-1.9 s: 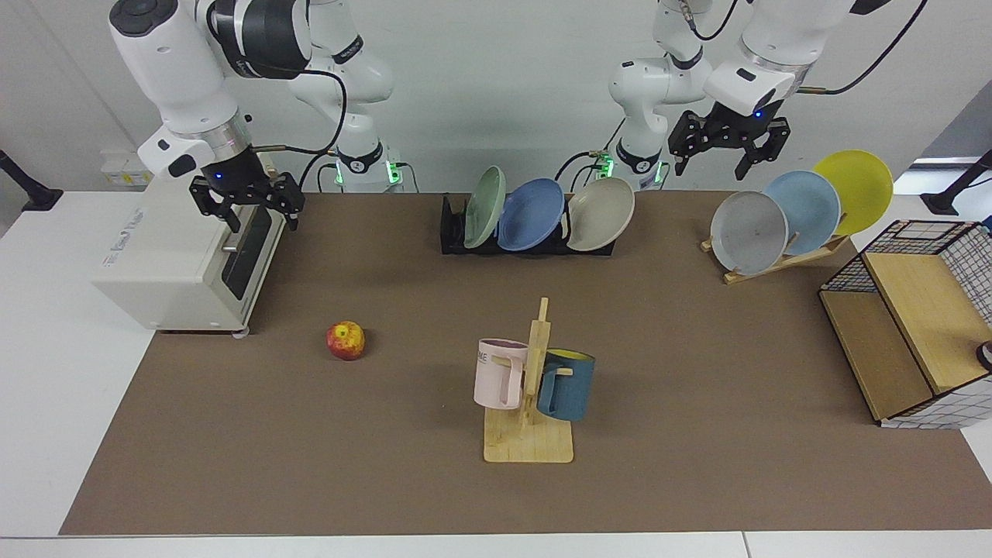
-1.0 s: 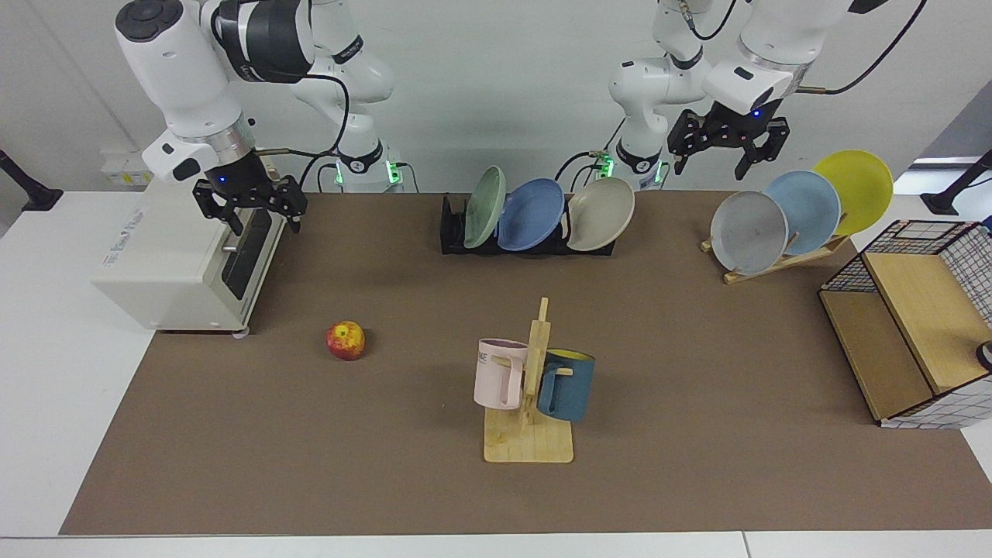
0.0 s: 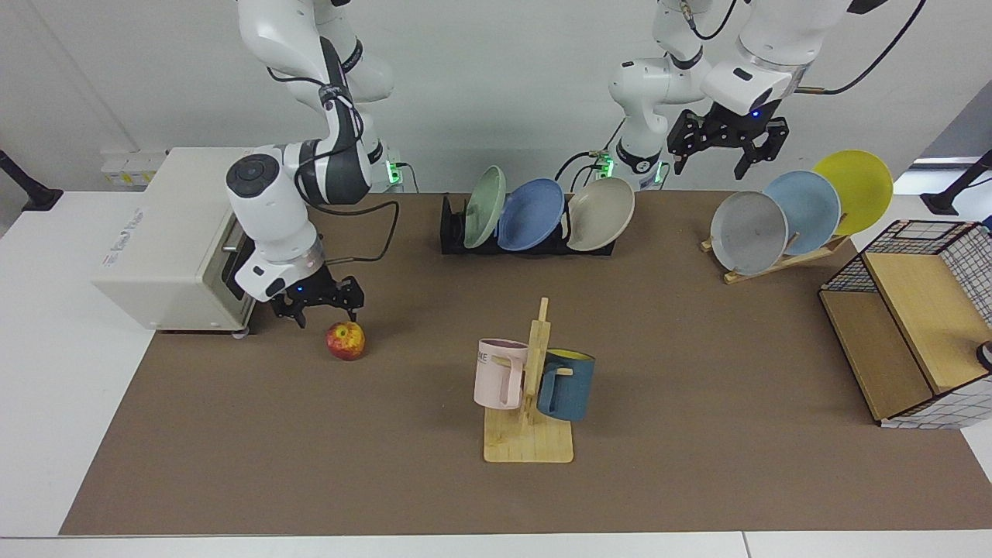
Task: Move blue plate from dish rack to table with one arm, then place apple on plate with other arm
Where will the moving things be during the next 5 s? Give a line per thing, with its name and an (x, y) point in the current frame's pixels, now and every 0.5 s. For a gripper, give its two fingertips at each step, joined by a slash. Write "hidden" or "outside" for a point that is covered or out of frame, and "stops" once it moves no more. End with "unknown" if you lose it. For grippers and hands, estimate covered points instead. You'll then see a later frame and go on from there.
blue plate: (530, 214) (530, 214) (530, 214) (530, 214) (530, 214) (532, 213) (558, 225) (596, 258) (598, 296) (566, 305) (530, 311)
red-yellow apple: (346, 339) (346, 339) (346, 339) (346, 339) (346, 339) (346, 339) (346, 334) (334, 309) (324, 291) (330, 296) (338, 310)
robot's left gripper: (678, 172)/(735, 176) (632, 184)/(683, 191) (573, 190)/(616, 200) (549, 206)/(588, 216) (531, 207)/(565, 216) (545, 209)/(552, 211) (575, 208)/(581, 210) (622, 259)/(628, 261) (623, 299)/(627, 301) (590, 309)/(593, 311) (554, 314)/(558, 316)
robot's right gripper: (306, 326)/(353, 320) (322, 345)/(366, 339) (324, 344)/(367, 339) (325, 347)/(368, 341) (330, 348)/(364, 344) (330, 348)/(364, 344) (329, 351)/(364, 346) (317, 313)/(356, 307) (310, 300)/(349, 294) (316, 304)/(355, 298) (319, 320)/(356, 315)

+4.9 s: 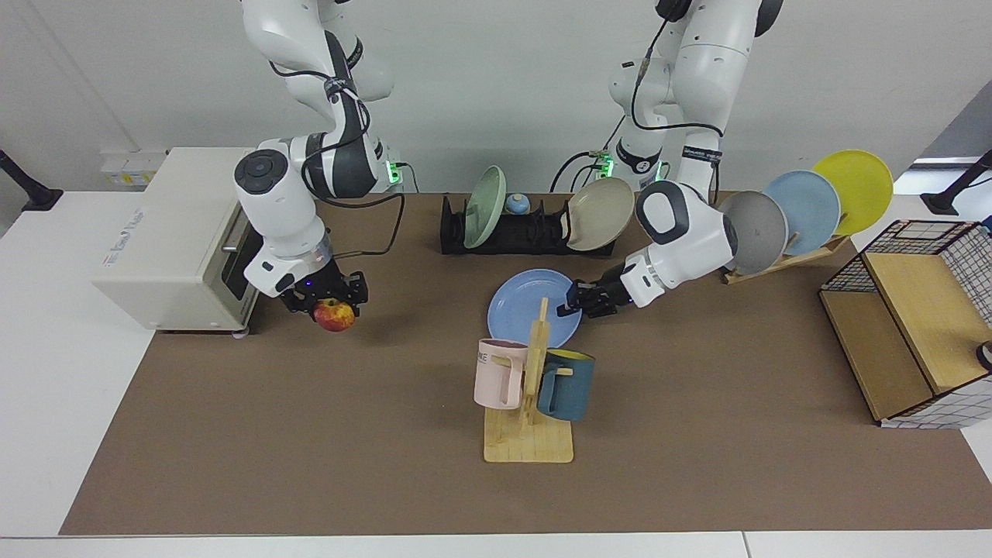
blue plate: (535, 310) (515, 314) (507, 316) stops
red-yellow apple: (333, 312) (351, 304) (412, 281) (481, 274) (505, 289) stops
robot's left gripper: (558, 314)/(562, 316) (543, 311)/(555, 317) (555, 295)/(579, 303) (619, 248)/(667, 257) (660, 201)/(715, 206) (676, 174)/(733, 177) (689, 177)/(745, 178) (697, 178)/(754, 178) stops
robot's right gripper: (319, 319)/(356, 314) (329, 316)/(366, 310) (395, 288)/(433, 284) (474, 275)/(509, 272) (489, 298)/(522, 294) (492, 303)/(525, 299) (489, 304)/(527, 300) (490, 303)/(531, 298) (422, 282)/(469, 280) (312, 231)/(363, 227) (259, 189)/(314, 183)

